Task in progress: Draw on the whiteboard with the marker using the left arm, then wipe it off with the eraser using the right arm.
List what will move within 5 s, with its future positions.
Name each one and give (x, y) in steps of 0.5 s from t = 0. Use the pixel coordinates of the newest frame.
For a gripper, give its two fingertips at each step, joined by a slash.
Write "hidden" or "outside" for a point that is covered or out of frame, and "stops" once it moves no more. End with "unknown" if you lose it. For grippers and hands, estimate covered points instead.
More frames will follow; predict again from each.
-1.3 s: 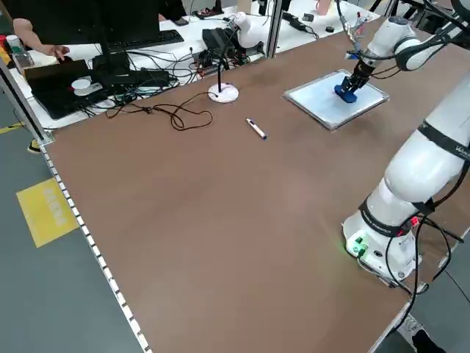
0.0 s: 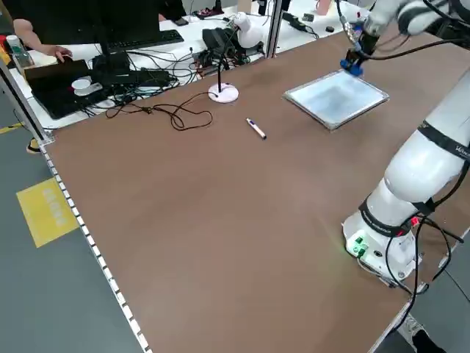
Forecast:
blue whiteboard eraser: (351, 68) (371, 56) (391, 43) (395, 48) (396, 55) (393, 63) stops
black robot gripper: (348, 68)/(354, 65) (368, 55)/(374, 53) (389, 43)/(394, 40) (393, 48)/(398, 46) (394, 55)/(399, 52) (391, 63)/(395, 60) (388, 63)/(396, 58) (388, 59)/(396, 55) (388, 56)/(397, 51) (389, 54)/(397, 49) outside

